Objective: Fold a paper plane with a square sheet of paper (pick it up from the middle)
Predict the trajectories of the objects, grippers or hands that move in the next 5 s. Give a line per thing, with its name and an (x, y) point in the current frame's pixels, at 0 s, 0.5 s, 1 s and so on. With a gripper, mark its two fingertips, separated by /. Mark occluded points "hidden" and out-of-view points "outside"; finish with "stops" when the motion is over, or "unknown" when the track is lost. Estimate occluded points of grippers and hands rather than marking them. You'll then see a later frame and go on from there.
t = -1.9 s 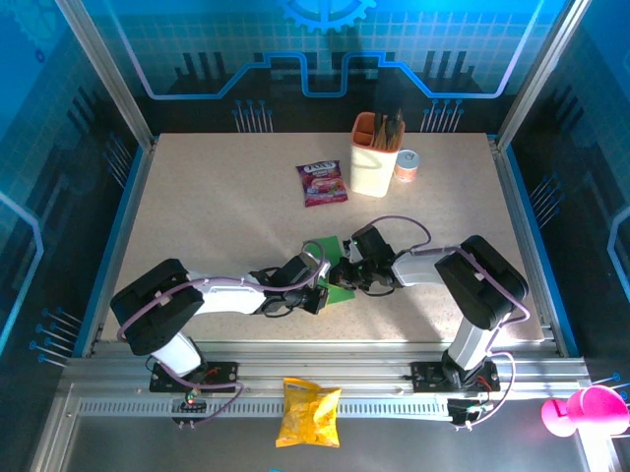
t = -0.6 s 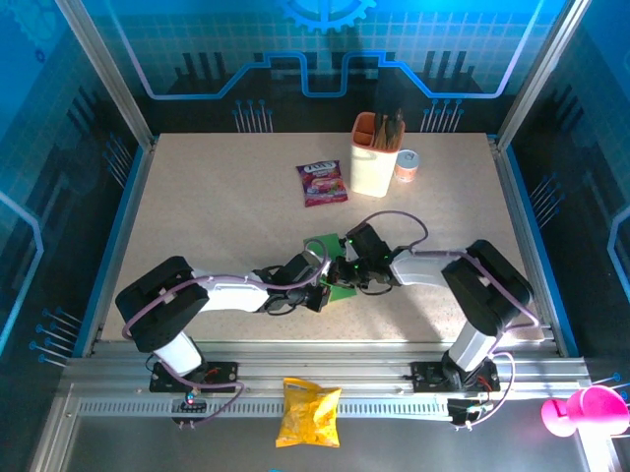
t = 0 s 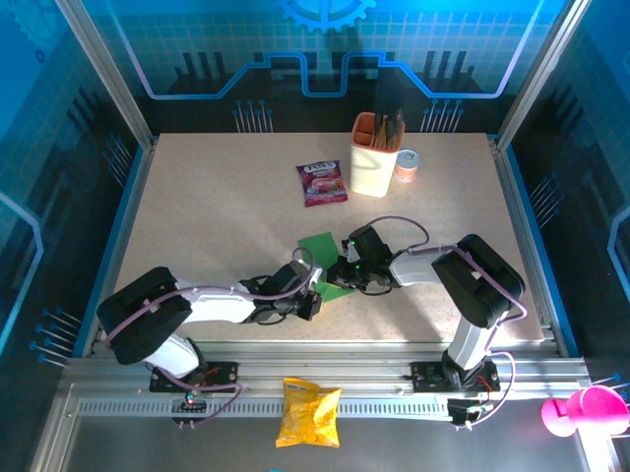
green paper sheet: (326, 266) (329, 265) (330, 265) (333, 265) (333, 265) (334, 265) (334, 264) (334, 262) (334, 262) (349, 258) (375, 251)
robot's left gripper: (318, 304)/(318, 304) (305, 288)/(305, 288) (323, 272)/(324, 272) (320, 271)/(320, 271) (321, 271)/(321, 271) (321, 270)/(321, 270) (321, 270)/(321, 270) (321, 270)/(322, 270) (321, 270)/(321, 270) (319, 269)/(319, 269) (293, 255)/(293, 255)
robot's right gripper: (328, 281)/(328, 281) (330, 280)/(330, 280) (330, 280)/(330, 280) (330, 280)/(330, 280) (345, 263)/(356, 268) (350, 280)/(360, 283) (349, 280)/(358, 283) (327, 281)/(339, 284) (337, 263)/(347, 268) (341, 268)/(342, 268) (379, 232)/(380, 233)

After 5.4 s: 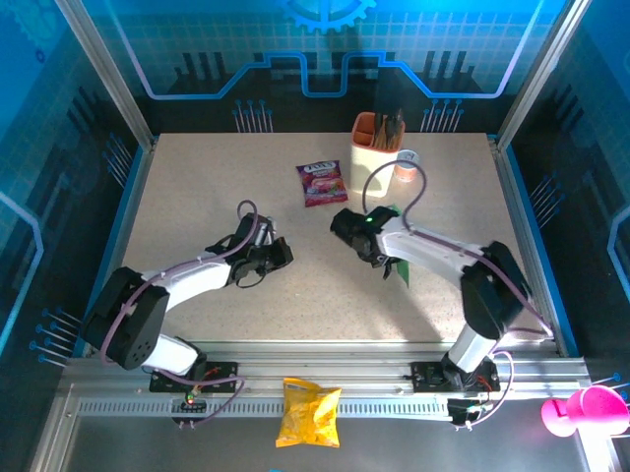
green paper sheet: (396, 246) (361, 270) (345, 278) (345, 278) (345, 278) (342, 277) stops
robot's left gripper: (290, 256)/(290, 256) (281, 250)/(281, 250) (283, 250)/(283, 250) (312, 266)/(313, 266) (317, 269)/(327, 266) (320, 270)/(330, 268) (317, 270)/(327, 268) (321, 269)/(332, 267) (325, 270)/(336, 268) (321, 267)/(332, 264) (328, 266)/(328, 266)
robot's right gripper: (401, 249)/(401, 249) (339, 285)/(350, 280) (353, 274)/(359, 275) (349, 276)/(349, 276) stops

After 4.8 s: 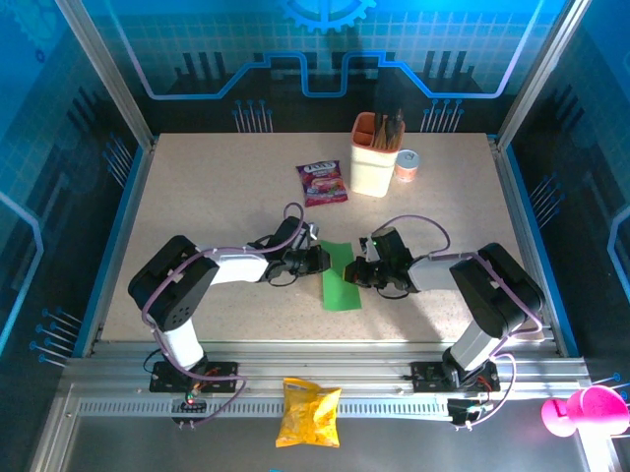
robot's left gripper: (326, 264)/(329, 263) (326, 267)/(327, 267) (322, 270)/(322, 270) (321, 270)/(321, 270) (312, 265)/(316, 263) (321, 243)/(323, 241) (333, 261)/(333, 261) stops
robot's right gripper: (345, 277)/(345, 277) (332, 283)/(347, 281) (317, 318)/(338, 305) (322, 311)/(330, 306) (329, 298)/(329, 298) (325, 303)/(326, 303) (325, 302)/(325, 302) (331, 294)/(332, 293) (333, 285)/(333, 285) stops

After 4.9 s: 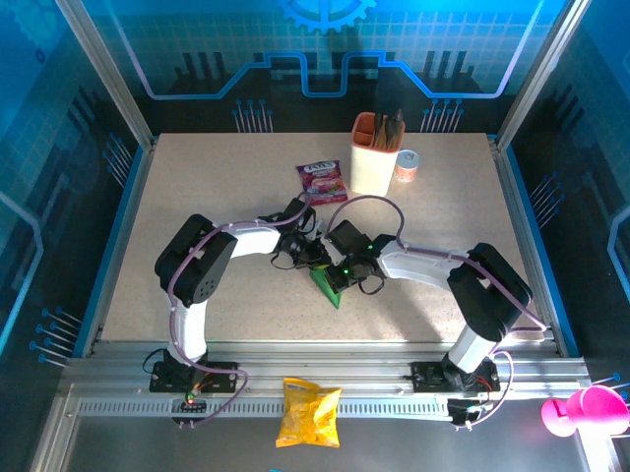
robot's left gripper: (330, 264)/(330, 264) (330, 264)/(331, 264) (331, 264)/(331, 264) (331, 264)/(331, 264) (331, 264)/(331, 264) (326, 259)/(327, 259) (324, 249)/(324, 249) (322, 258)/(322, 258) (321, 260)/(321, 260) (321, 260)/(321, 260) (322, 252)/(322, 252)

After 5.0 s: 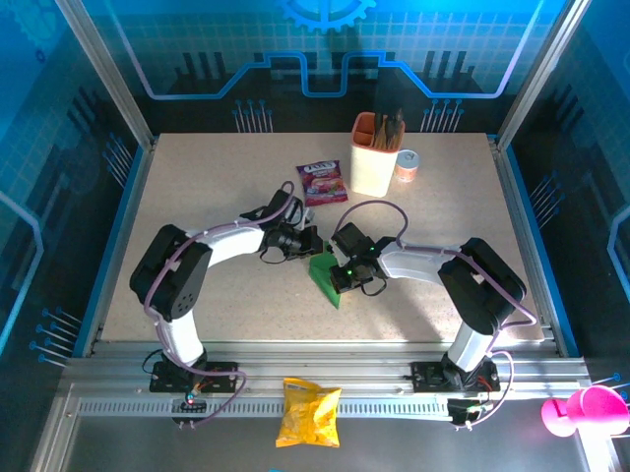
robot's left gripper: (322, 252)/(322, 252) (321, 267)/(322, 267) (320, 271)/(321, 271) (319, 273)/(319, 273) (319, 272)/(319, 272) (319, 272)/(319, 272) (319, 272)/(319, 272) (319, 272)/(319, 272) (319, 272)/(319, 272) (320, 267)/(320, 267) (329, 285)/(330, 285)
robot's right gripper: (337, 285)/(337, 284) (336, 284)/(337, 284) (336, 284)/(337, 284) (335, 284)/(339, 282) (328, 286)/(332, 285) (322, 302)/(324, 301) (325, 295)/(327, 295) (328, 298)/(330, 297) stops

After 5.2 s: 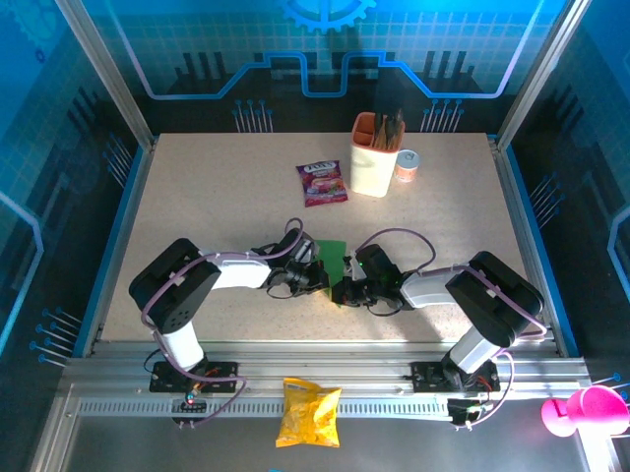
green paper sheet: (329, 268) (327, 267) (326, 267) (325, 267) (324, 267) (323, 267) (318, 265) (312, 263) (308, 264) (305, 268) (305, 269)
robot's left gripper: (327, 286)/(327, 286) (319, 279)/(319, 279) (301, 266)/(301, 266) (312, 262)/(312, 261) (321, 274)/(322, 273) (321, 273)/(321, 273) (318, 269)/(318, 269) (311, 270)/(311, 270) (312, 271)/(312, 270) (304, 276)/(304, 276) (315, 272)/(315, 272)
robot's right gripper: (332, 299)/(332, 299) (331, 299)/(332, 299) (331, 298)/(331, 298) (330, 298)/(330, 298) (329, 298)/(329, 298) (332, 301)/(333, 301) (348, 311)/(348, 311) (340, 293)/(341, 293) (323, 283)/(323, 283) (338, 284)/(339, 284) (338, 285)/(339, 285)

